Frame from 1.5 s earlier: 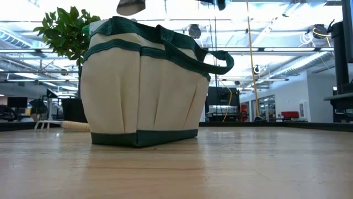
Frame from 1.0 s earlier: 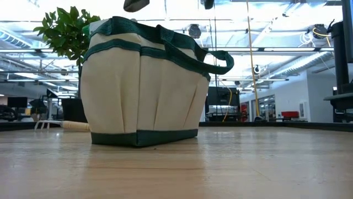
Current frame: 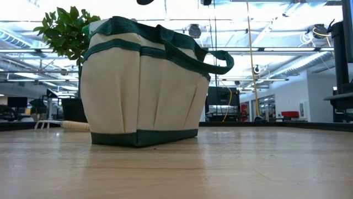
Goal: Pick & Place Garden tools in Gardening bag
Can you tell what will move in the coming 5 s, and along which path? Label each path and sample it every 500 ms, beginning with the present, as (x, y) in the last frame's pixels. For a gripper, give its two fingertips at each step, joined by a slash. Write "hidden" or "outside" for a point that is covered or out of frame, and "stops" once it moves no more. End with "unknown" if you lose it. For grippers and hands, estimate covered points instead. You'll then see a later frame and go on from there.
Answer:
garden trowel with wooden handle: (146, 1) (153, 2) (159, 4) (174, 15) (181, 19) (180, 21) (179, 32) (177, 44) (175, 58) (173, 60) (173, 61)
robot's right gripper: outside outside outside outside outside outside outside/(183, 1) (176, 9)/(175, 12) (175, 22)/(174, 25) (176, 26)/(175, 31) (174, 7)/(173, 11)

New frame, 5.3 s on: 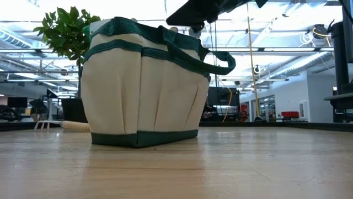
robot's left gripper: outside outside outside outside (122, 1)/outside (106, 28)/(104, 22) (93, 77)/(87, 79) (103, 92)/(97, 91) (106, 97)/(99, 97) (99, 115)/(90, 116) (99, 123)/(94, 124)
robot's right gripper: (171, 19)/(171, 19) (170, 19)/(170, 19) (171, 29)/(171, 29) (167, 16)/(167, 16) (180, 2)/(180, 2) (186, 4)/(186, 4) (201, 6)/(201, 6) (217, 4)/(217, 4) stops

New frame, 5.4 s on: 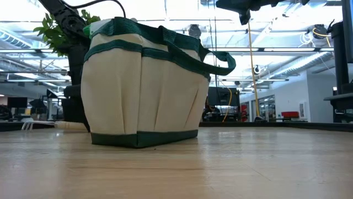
hand rake with wooden handle: (62, 125) (81, 84) (100, 43) (119, 1) (156, 4) (185, 6) (178, 14) (179, 25) (183, 39) (188, 45) (187, 47)
robot's left gripper: (101, 121)/(101, 121) (117, 83)/(118, 82) (133, 22)/(133, 19) outside outside outside outside (192, 2)/outside (198, 22)/(201, 18) (200, 23)/(203, 18) (206, 22)/(209, 18)
robot's right gripper: (219, 4)/(219, 4) (218, 3)/(218, 3) (219, 7)/(219, 7) outside (242, 6)/(242, 6) (251, 2)/(251, 2) outside stops

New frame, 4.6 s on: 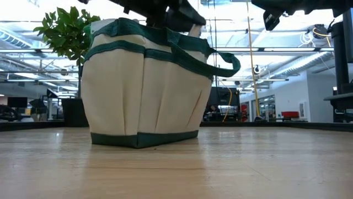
hand rake with wooden handle: (189, 45) (186, 47) (184, 49) (183, 50) (182, 54) (179, 51) (178, 36) (176, 21) (175, 6) (183, 6) (184, 20)
beige and green gardening bag: (148, 84) (142, 83) (135, 83) stops
robot's left gripper: (202, 23)/(205, 19) (205, 25)/(208, 21) (198, 37)/(203, 31) (201, 28)/(206, 20) (203, 30)/(208, 22) (206, 30)/(209, 26) (199, 4)/outside (191, 0)/outside outside outside outside

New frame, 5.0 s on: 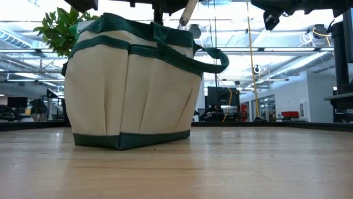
hand rake with wooden handle: (184, 20) (181, 34) (182, 36) (183, 43) (184, 50) (176, 50) (172, 49) (170, 46) stops
beige and green gardening bag: (133, 82) (133, 82) (133, 82) (132, 82) (130, 82) (130, 82) (127, 81) stops
robot's left gripper: outside (206, 7)/(208, 2) (206, 8)/(208, 3) (210, 21)/(213, 16) (211, 20)/(213, 16) (198, 17)/(200, 13) (195, 13)/(197, 9) (190, 14)/(194, 9) (186, 7)/outside outside outside

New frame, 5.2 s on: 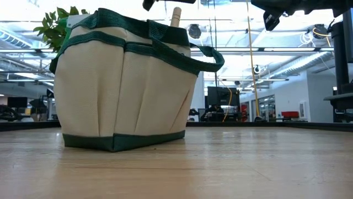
hand rake with wooden handle: (169, 44) (167, 47) (165, 48) (160, 46) stops
robot's left gripper: outside (192, 13)/(192, 13) (191, 10)/(191, 10) (190, 8)/(191, 8) (189, 11)/(189, 11) (184, 9)/(184, 9) outside outside outside outside outside

